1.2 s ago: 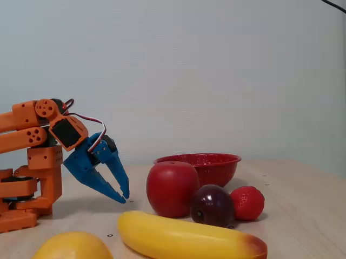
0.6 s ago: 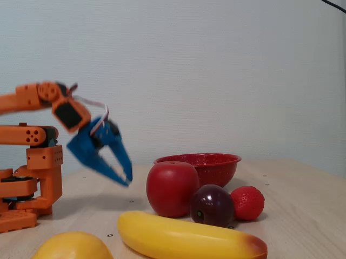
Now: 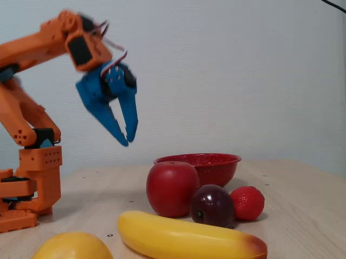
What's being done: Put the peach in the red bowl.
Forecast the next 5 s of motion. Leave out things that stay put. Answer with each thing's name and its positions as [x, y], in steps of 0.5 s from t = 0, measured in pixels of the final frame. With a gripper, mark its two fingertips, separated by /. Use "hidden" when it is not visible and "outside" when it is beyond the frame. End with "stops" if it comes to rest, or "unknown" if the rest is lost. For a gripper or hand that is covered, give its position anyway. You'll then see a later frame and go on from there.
yellow-orange peach: [72, 255] [72, 255] [72, 255] [72, 255] [72, 255] [72, 255] [72, 255] [70, 255] [69, 255] [68, 255] [110, 184]
blue gripper: [127, 145]/[131, 141] [78, 152]/[111, 144] [0, 186]/[81, 171] [0, 224]/[103, 192] [11, 258]/[129, 223] [14, 258]/[129, 231] [11, 258]/[129, 255] [11, 258]/[133, 257] [11, 258]/[135, 258] [11, 258]/[130, 258] [63, 197]/[163, 183]

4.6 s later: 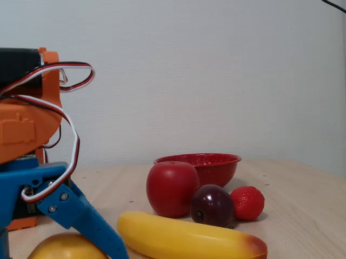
yellow-orange peach: [68, 255] [120, 166] [169, 92] [188, 92] [195, 151] [202, 169] stops
blue gripper: [11, 258]/[128, 258] [76, 182]/[172, 164] [139, 116]/[210, 85] [175, 109]/[208, 84] [180, 163]/[215, 150] [190, 167]/[229, 146] [185, 109]/[191, 105] [115, 105]/[119, 100] [123, 160]/[126, 155] [130, 179]/[132, 174] [135, 194]/[137, 189]

